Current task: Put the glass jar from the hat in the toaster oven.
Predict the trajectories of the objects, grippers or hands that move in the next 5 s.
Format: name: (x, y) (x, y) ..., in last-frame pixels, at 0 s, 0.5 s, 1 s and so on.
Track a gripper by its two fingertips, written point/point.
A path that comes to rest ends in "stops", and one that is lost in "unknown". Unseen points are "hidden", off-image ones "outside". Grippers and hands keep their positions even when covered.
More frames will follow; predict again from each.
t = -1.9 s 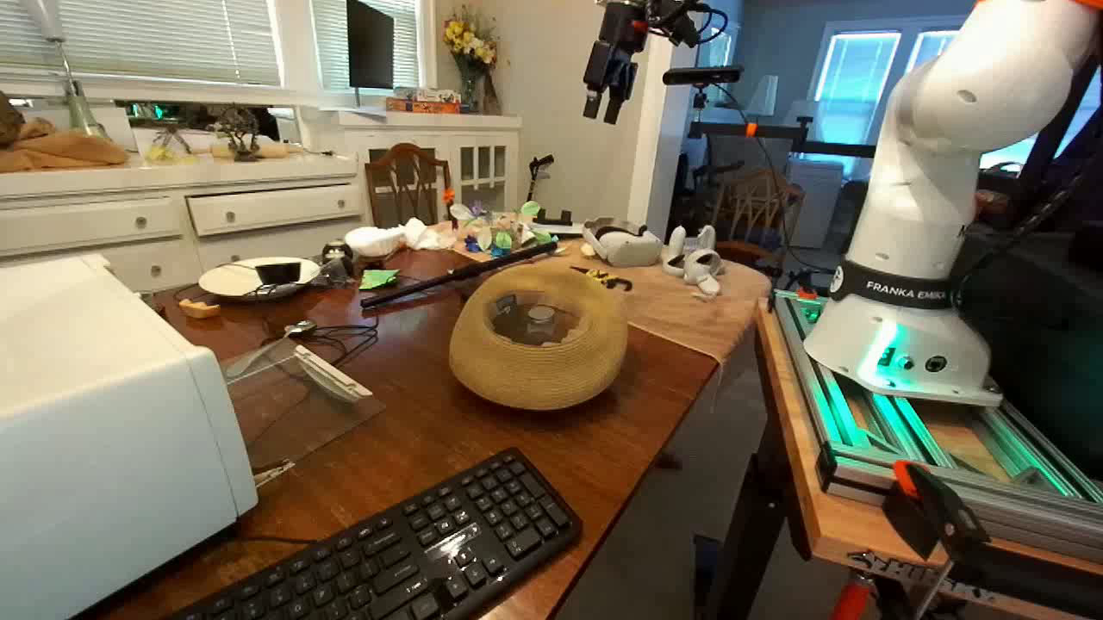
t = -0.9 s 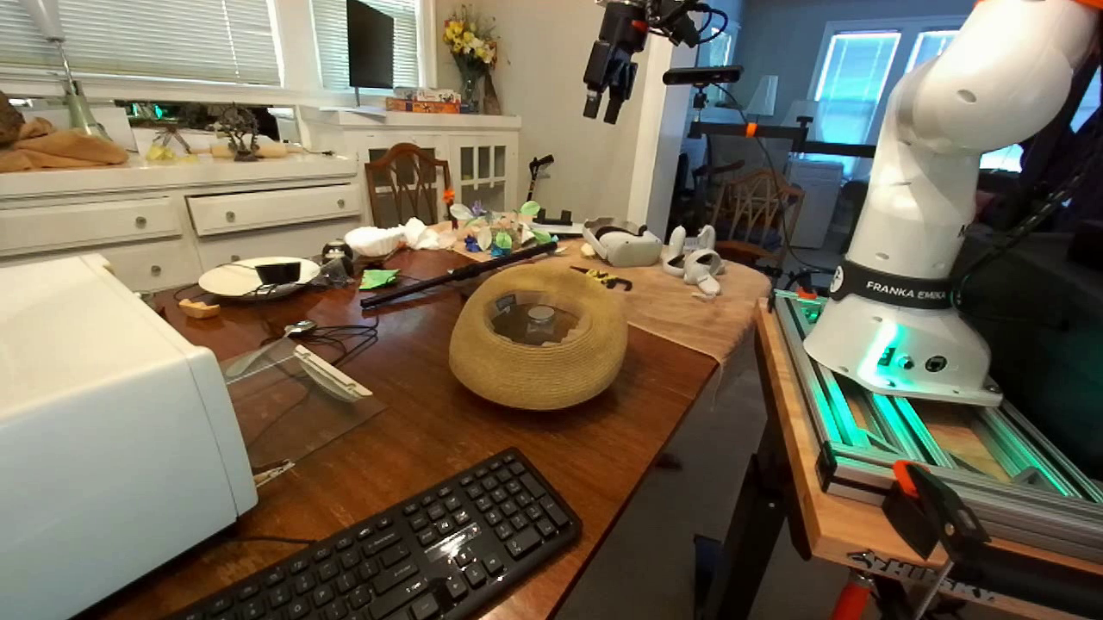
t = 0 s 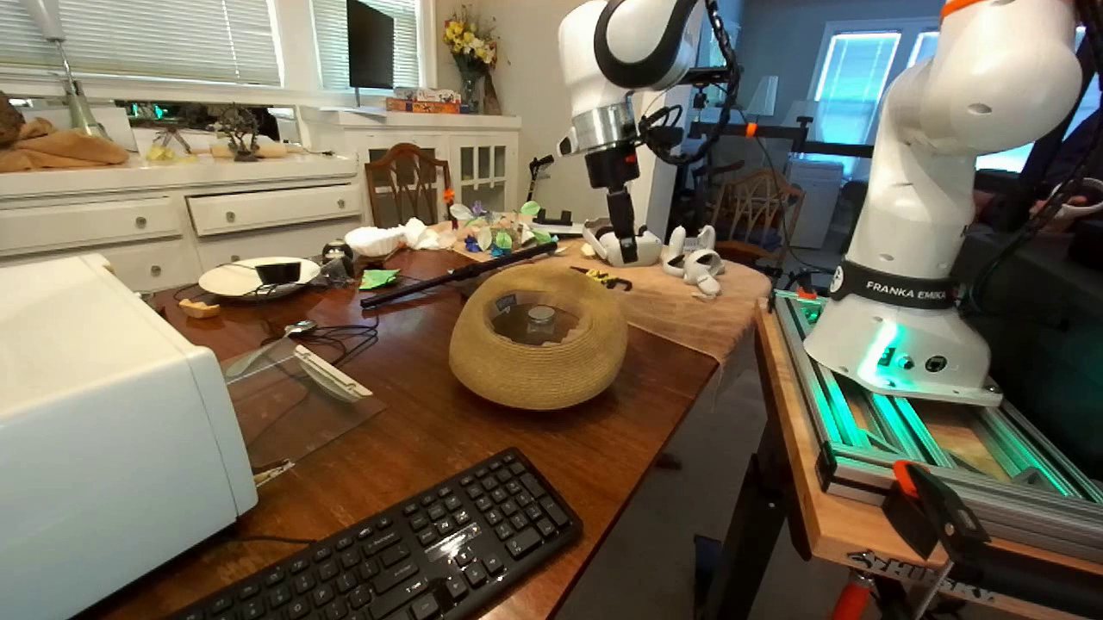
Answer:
small glass jar: (539, 332) (539, 332) (539, 332) (539, 332) (538, 327) (534, 305) (524, 286) (501, 272) (477, 259) (411, 282) (315, 322)
gripper: (630, 250)/(631, 260) (589, 290)/(598, 309) (551, 306)/(559, 329) (544, 320)/(549, 345) (547, 333)/(549, 347) (547, 327)/(549, 341) (532, 247)/(535, 259) (499, 232)/(501, 238) (496, 237)/(498, 241) (454, 264)/(450, 271) (341, 314)/(329, 322)

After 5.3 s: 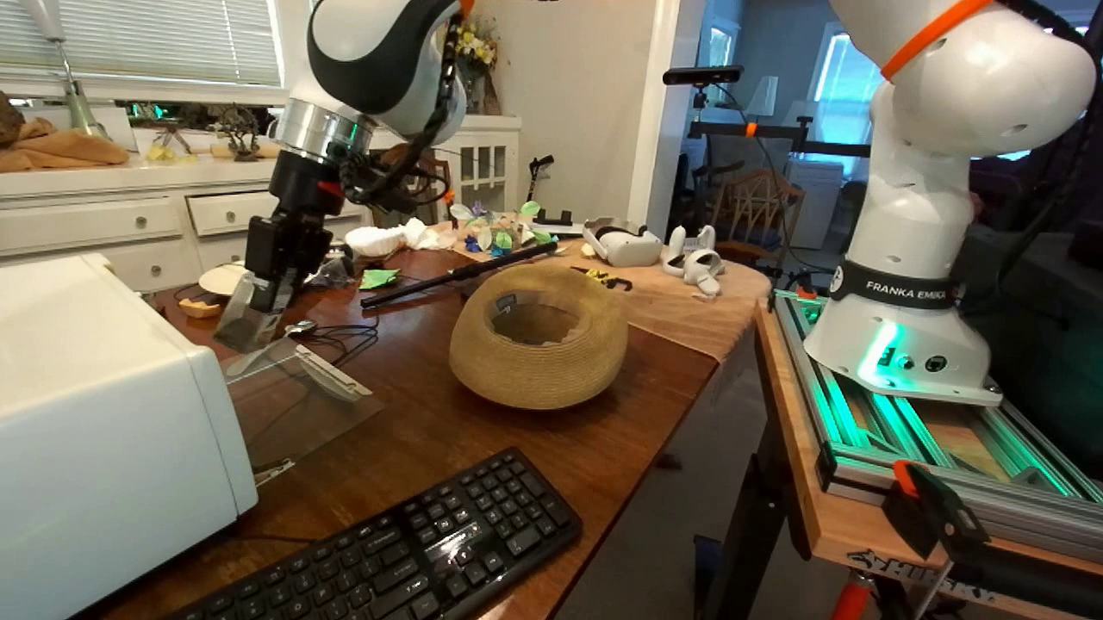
small glass jar: (250, 315) (231, 312) (242, 309) (226, 320) (204, 334) hidden hidden hidden hidden hidden hidden
gripper: (284, 306)/(264, 311) (266, 305)/(244, 308) (279, 302)/(256, 302) (264, 320)/(242, 312) (231, 353)/(211, 340) (201, 378)/(184, 360) (165, 386)/(146, 367) (164, 384)/(144, 366) (172, 388)/(149, 373) (150, 401)/(123, 381) (145, 401)/(115, 379)

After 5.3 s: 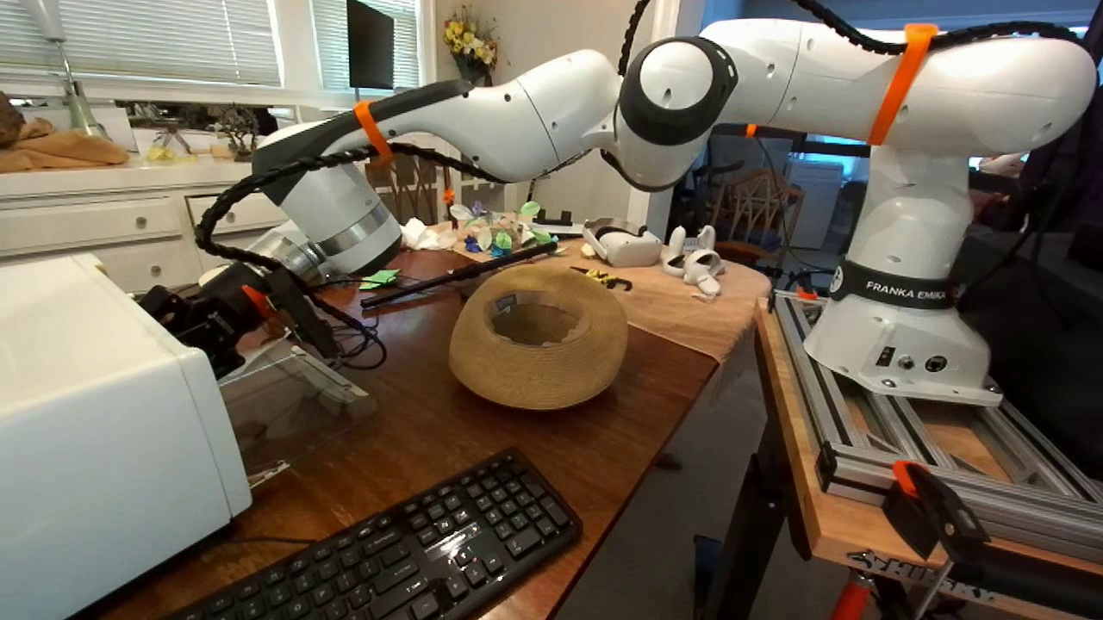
gripper: (138, 405)/(105, 387) (134, 404)/(97, 383) (140, 385)/(104, 357) (165, 351)/(134, 320) (168, 353)/(137, 323) (168, 353)/(137, 323) (168, 354)/(137, 323) (168, 354)/(137, 323) (171, 367)/(139, 337) (157, 362)/(126, 330) (161, 362)/(131, 333)

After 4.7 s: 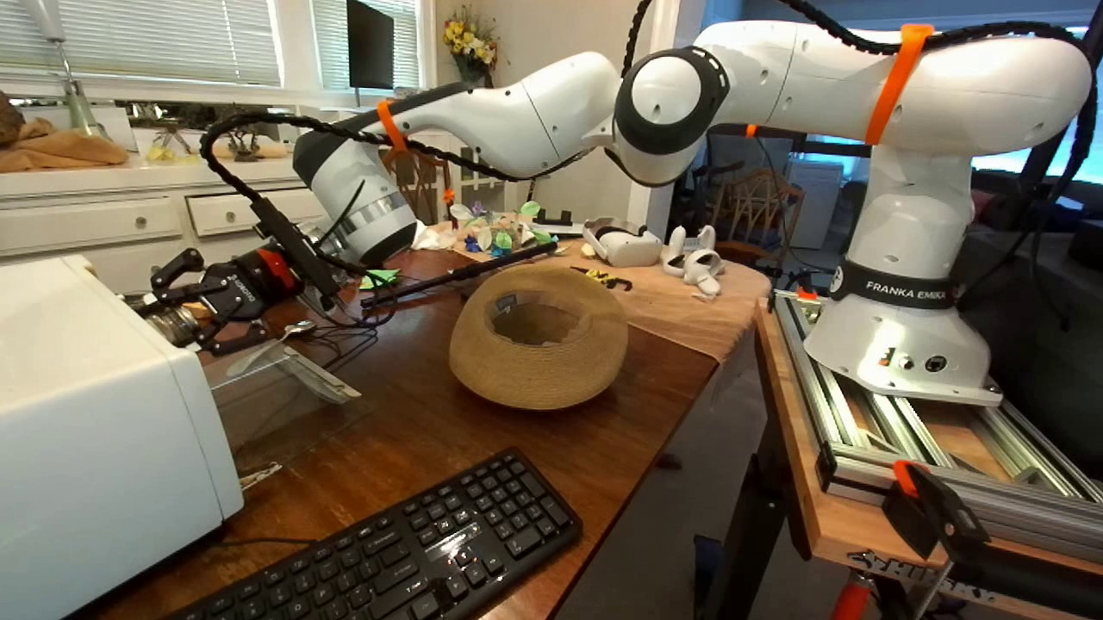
gripper: (157, 360)/(127, 329) (161, 368)/(130, 340) (147, 389)/(114, 361) (136, 406)/(102, 378) (116, 399)/(88, 370) (113, 386)/(89, 357) (119, 391)/(95, 362) (131, 392)/(108, 366) (114, 401)/(90, 374) (100, 406)/(77, 378) (102, 415)/(80, 388)

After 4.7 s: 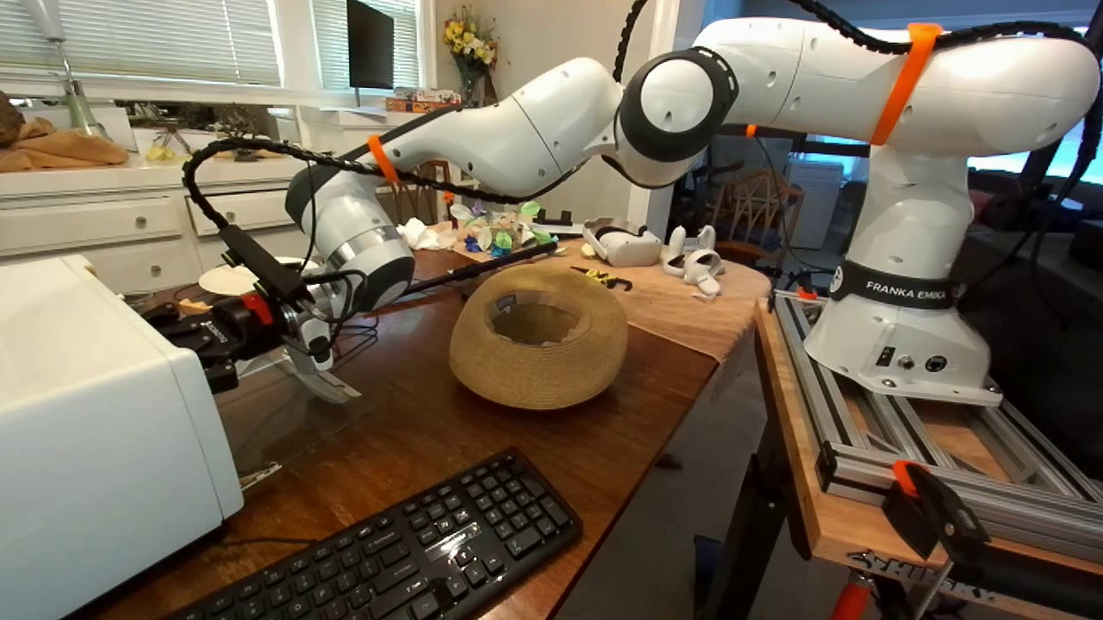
gripper: (97, 407)/(74, 379) (103, 417)/(82, 390) (102, 416)/(82, 386) (119, 416)/(87, 365) (128, 400)/(97, 349) (151, 390)/(126, 342) (165, 367)/(146, 320) (207, 335)/(184, 287) (262, 314)/(213, 265) (320, 307)/(252, 269) (348, 297)/(278, 281)

